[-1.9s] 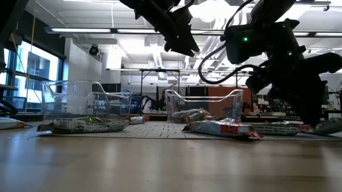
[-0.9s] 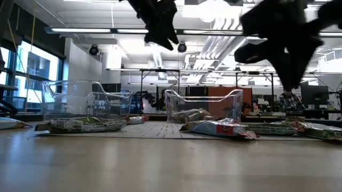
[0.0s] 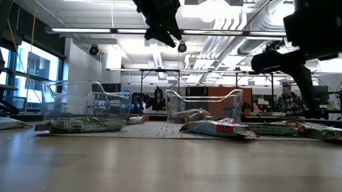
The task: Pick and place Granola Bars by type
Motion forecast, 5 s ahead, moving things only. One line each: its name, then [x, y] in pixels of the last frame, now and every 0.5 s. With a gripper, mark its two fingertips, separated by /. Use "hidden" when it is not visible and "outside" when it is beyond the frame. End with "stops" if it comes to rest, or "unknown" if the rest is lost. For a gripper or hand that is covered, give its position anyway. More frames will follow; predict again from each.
light blue and red granola bar: [219, 129] [219, 129] [219, 129] [219, 129] [219, 129] [219, 129] [217, 130] [174, 76] [136, 44] [104, 67] [98, 98]
robot's left gripper: [175, 46]/[181, 39] [185, 37]/[188, 27] [203, 69]/[203, 69] [202, 95]/[202, 95] [215, 91]/[215, 89] [220, 121]/[209, 125] [215, 134]/[206, 138] [175, 90]/[172, 91] [142, 29]/[142, 29] [105, 73]/[107, 73] [101, 102]/[104, 102]
robot's right gripper: outside/[316, 112] [306, 100]/[291, 98] [280, 50]/[280, 50] [292, 41]/[292, 41] [288, 39]/[288, 39] [285, 37]/[285, 37] [282, 36]/[282, 36] [281, 35]/[281, 35] [279, 33]/[278, 33] [278, 31]/[278, 32] [272, 28]/[272, 28]

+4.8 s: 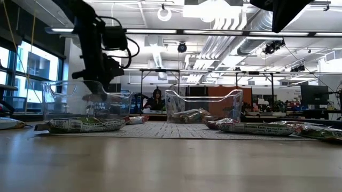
light blue and red granola bar: [98, 98] [98, 99] [98, 100] [98, 107] [99, 117] stops
light blue and red granola bar: [135, 120] [135, 120] [135, 120] [135, 120] [135, 120] [134, 120] [134, 120] [136, 116] [133, 88] [109, 46] [95, 78]
robot's left gripper: [102, 100]/[105, 100] [100, 102]/[103, 102] [101, 102]/[104, 102] [99, 102]/[107, 102] [133, 74]/[141, 68] [138, 94]/[148, 94] [134, 113]/[145, 116] [133, 121]/[141, 124] [138, 94]/[140, 95] [119, 46]/[120, 47] [94, 82]/[96, 83]
robot's right gripper: [276, 31]/[276, 31] [265, 22]/[265, 22] [265, 21]/[265, 21] [271, 20]/[271, 20] [270, 20]/[270, 20] [260, 23]/[260, 23] [260, 22]/[260, 22] [260, 22]/[260, 22] [260, 22]/[260, 22] [261, 23]/[261, 23] [249, 21]/[249, 21]

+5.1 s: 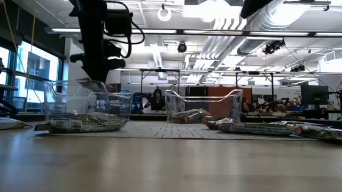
light blue and red granola bar: [94, 86] [87, 98] [84, 113] [83, 116] stops
light blue and red granola bar: [221, 123] [221, 123] [221, 123] [221, 123] [221, 123] [221, 123] [221, 124] [229, 124] [231, 121] [188, 86] [126, 43]
robot's left gripper: [101, 87]/[103, 87] [93, 99]/[95, 100] [100, 94]/[106, 96] [131, 70]/[139, 69] [129, 76]/[136, 74] [128, 77]/[135, 76] [129, 77]/[136, 75] [130, 76]/[137, 74] [132, 76]/[139, 73] [123, 65]/[129, 64] [109, 32]/[115, 31]
robot's right gripper: [245, 16]/[245, 16] [255, 9]/[254, 9] [247, 11]/[244, 12] [217, 70]/[212, 69] [217, 117]/[211, 113] [216, 121]/[207, 118] [220, 122]/[210, 120] [223, 134]/[214, 130] [222, 133]/[218, 132] [165, 88]/[164, 88] [117, 10]/[118, 12]

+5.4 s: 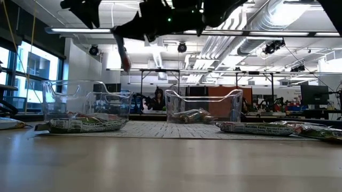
light blue and red granola bar: [122, 52] [96, 67] [89, 86] [82, 105] [80, 109] stops
blue granola bar with nutrition label: [258, 129] [258, 129] [258, 129] [258, 129] [258, 129] [258, 128] [259, 126] [254, 124] [213, 90] [142, 63] [105, 70]
robot's right gripper: [115, 30]/[116, 31] [95, 44]/[98, 45] [90, 73]/[95, 73] [103, 34]/[107, 32] [215, 4]/[209, 12] [269, 98]/[259, 101] [260, 128]/[253, 126] [257, 130]/[251, 127] [214, 95]/[213, 95] [122, 22]/[123, 22] [94, 72]/[96, 73]

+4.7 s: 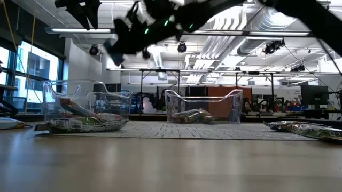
blue granola bar with nutrition label: [113, 53] [99, 82] [104, 106] [105, 110] stops
green granola bar: [82, 125] [82, 125] [82, 125] [82, 125] [82, 125] [82, 125] [82, 125] [82, 125] [82, 125] [81, 125] [102, 109]
robot's left gripper: [90, 30]/[97, 29] [87, 31]/[94, 30] [88, 31]/[95, 30] [86, 31]/[92, 29] [87, 17]/[93, 12] [104, 27]/[112, 21] [99, 28]/[106, 26] [87, 58]/[96, 54] [96, 77]/[106, 74] [69, 116]/[74, 120] [61, 134]/[65, 139]
robot's right gripper: [111, 48]/[112, 49] [98, 79]/[101, 80] [92, 70]/[98, 72] [116, 18]/[119, 21] [183, 24]/[184, 24] [194, 16]/[194, 17] [200, 3]/[200, 4] [198, 31]/[198, 32] [203, 41]/[202, 43] [202, 38]/[202, 40] [201, 35]/[201, 36]

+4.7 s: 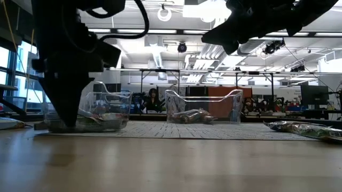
green granola bar: [81, 125] [116, 98] [150, 71] [185, 49] [207, 40] [209, 38] [210, 39] [215, 46] [249, 34] hidden hidden
robot's left gripper: [66, 120]/[70, 125] [66, 135]/[68, 138] [114, 98]/[115, 98] [176, 60]/[179, 57] [203, 44]/[206, 40] [202, 46]/[205, 43] [203, 45]/[205, 42] [201, 48]/[206, 42] [197, 51]/[203, 44] [191, 55]/[196, 49] [188, 57]/[194, 51]
robot's right gripper: [202, 38]/[202, 39] [201, 34]/[200, 36] [203, 32]/[201, 35] [222, 22]/[210, 21] [222, 38]/[211, 37] [221, 39]/[215, 39] [221, 37]/[220, 37] [227, 52]/[226, 52] [253, 33]/[251, 34] outside outside

